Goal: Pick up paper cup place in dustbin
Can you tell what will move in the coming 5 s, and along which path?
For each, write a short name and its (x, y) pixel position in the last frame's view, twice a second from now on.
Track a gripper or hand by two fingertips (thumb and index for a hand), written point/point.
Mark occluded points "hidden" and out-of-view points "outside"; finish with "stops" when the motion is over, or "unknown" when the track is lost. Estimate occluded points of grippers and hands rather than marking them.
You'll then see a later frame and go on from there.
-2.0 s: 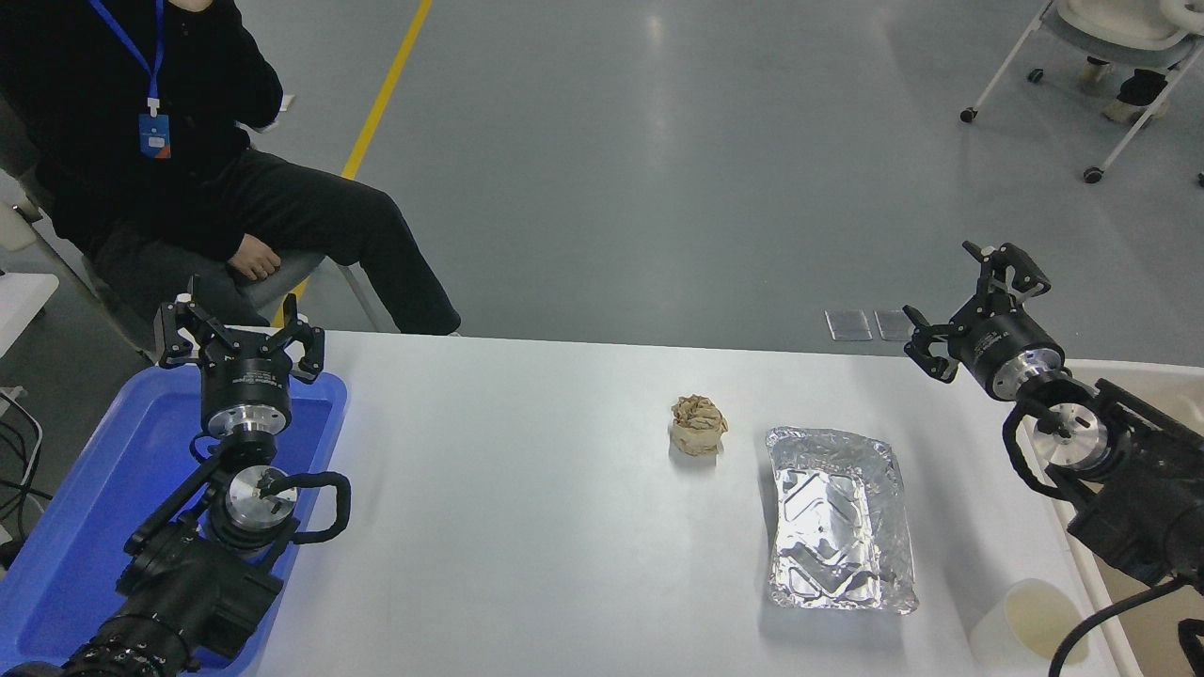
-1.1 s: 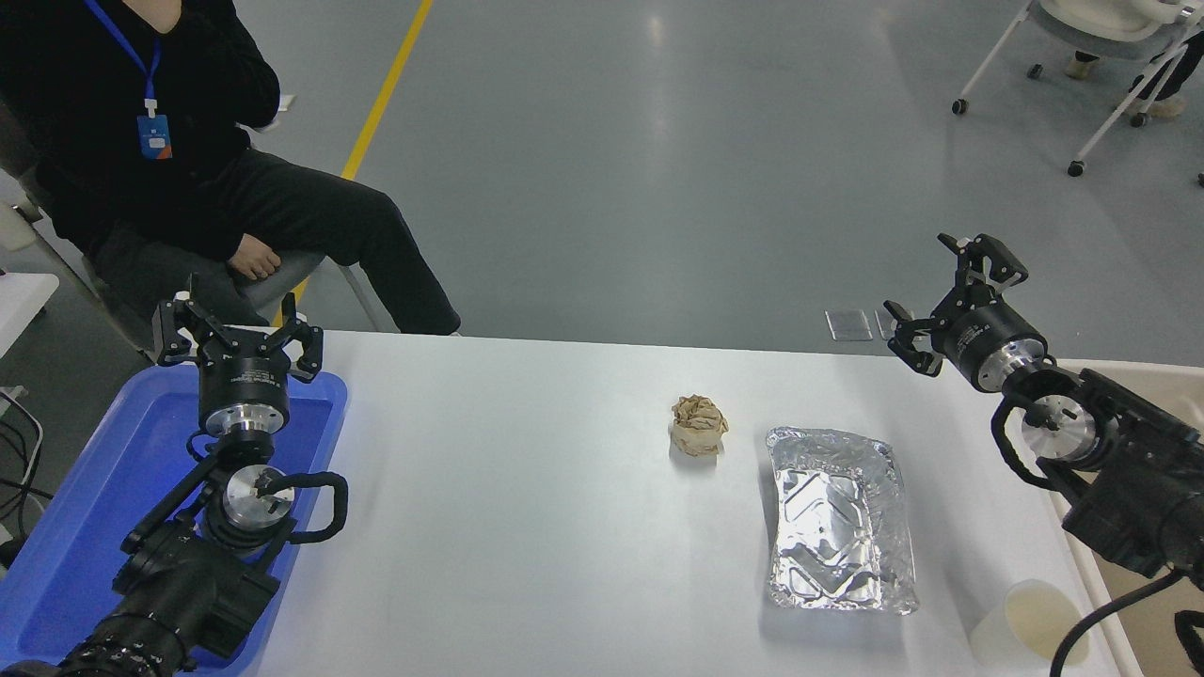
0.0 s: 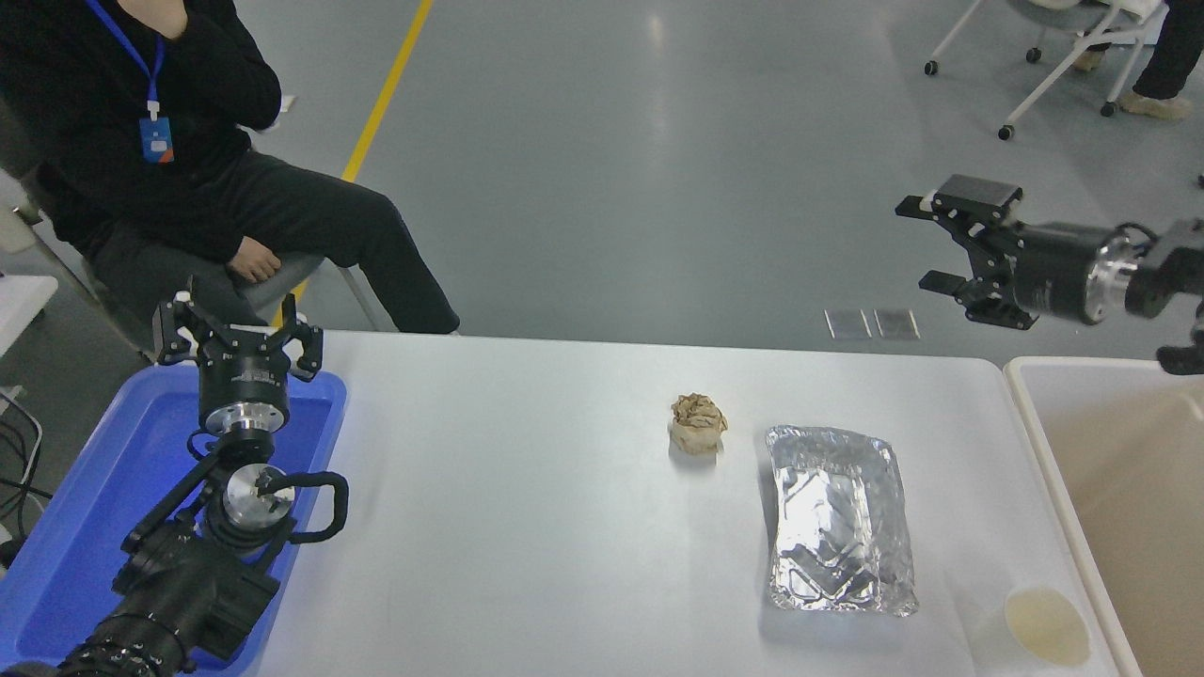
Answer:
right gripper: (897, 207)/(922, 280) (890, 285)/(966, 319) (901, 382)/(998, 377) (970, 430)/(1081, 420) (1021, 456)/(1136, 465) (1079, 515)/(1191, 520) (1098, 573)/(1199, 577) (1082, 595)/(1165, 598) (1064, 605)/(1135, 613) (1050, 616)/(1113, 627) (1051, 624)/(1105, 634)
human hand on the left: (145, 0)/(120, 0) (147, 0)/(122, 0) (194, 0)/(174, 9) (197, 0)/(176, 5) (194, 0)/(172, 3) (188, 0)/(167, 1) (186, 0)/(165, 0) (185, 0)/(164, 0) (179, 0)/(158, 0) (166, 0)/(145, 0) (165, 0)/(145, 0)

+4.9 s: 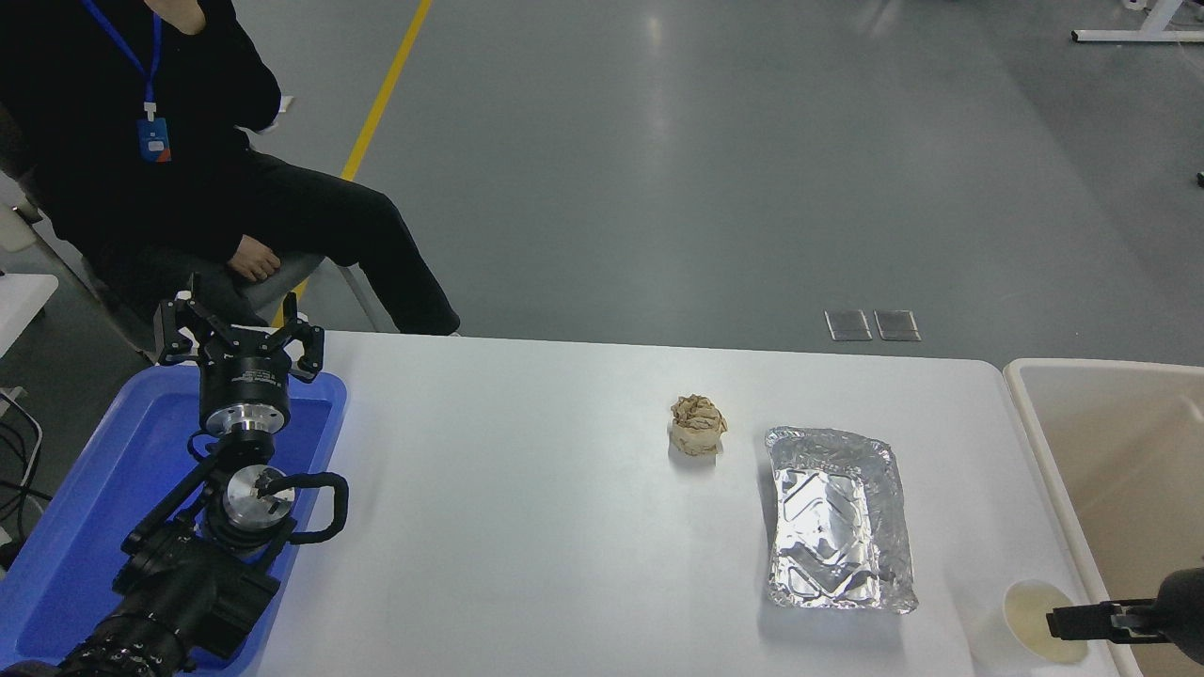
white paper cup: (1029, 628) (1033, 628) (1034, 608) (1046, 564) (1071, 487) (1100, 403) (1198, 182) hidden (1200, 408) (1197, 467) hidden
right gripper: (1050, 622)/(1110, 634) (1057, 630)/(1078, 636) (1060, 611)/(1080, 617) (1073, 566)/(1094, 571) (1097, 486)/(1120, 490) (1125, 408)/(1148, 412) outside outside (1202, 423)/(1202, 434) (1202, 474)/(1202, 486) (1197, 496)/(1202, 519)

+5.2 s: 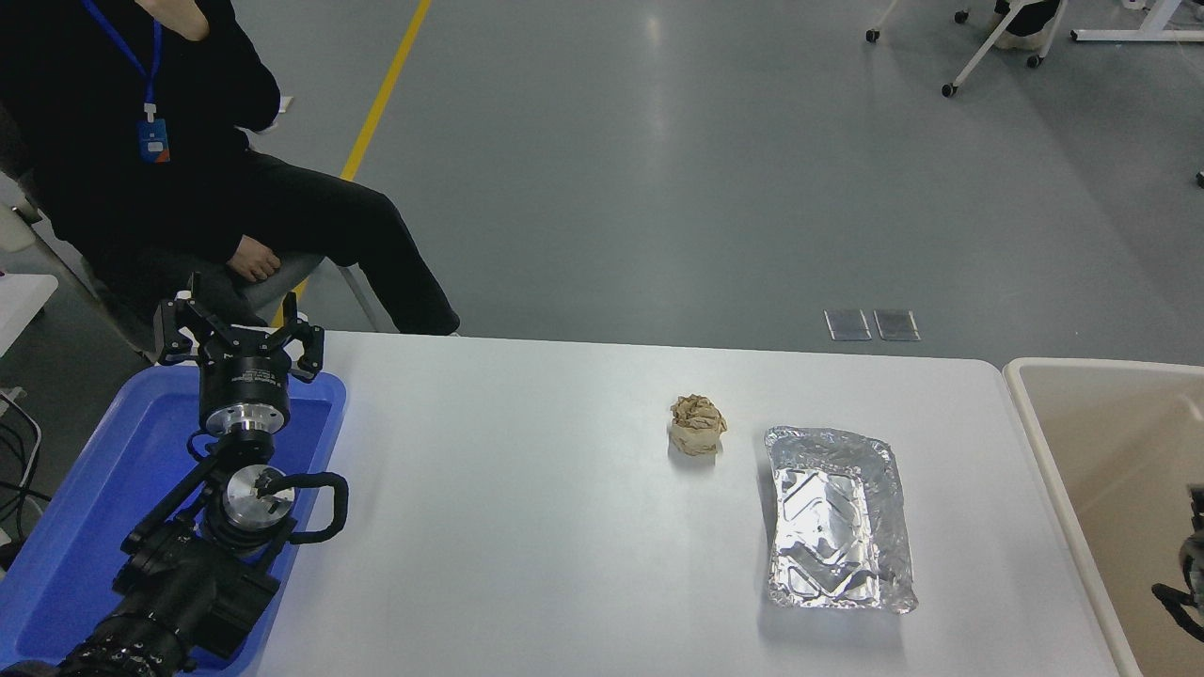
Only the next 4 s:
right gripper: (1193, 487)/(1202, 517) (1152, 359)/(1202, 387) (1190, 216)/(1171, 236) (1137, 114)/(1112, 214) (1069, 53)/(1089, 149) (953, 129)/(1031, 184) (855, 274)/(958, 290) (822, 407)/(930, 409) (830, 455)/(941, 457)

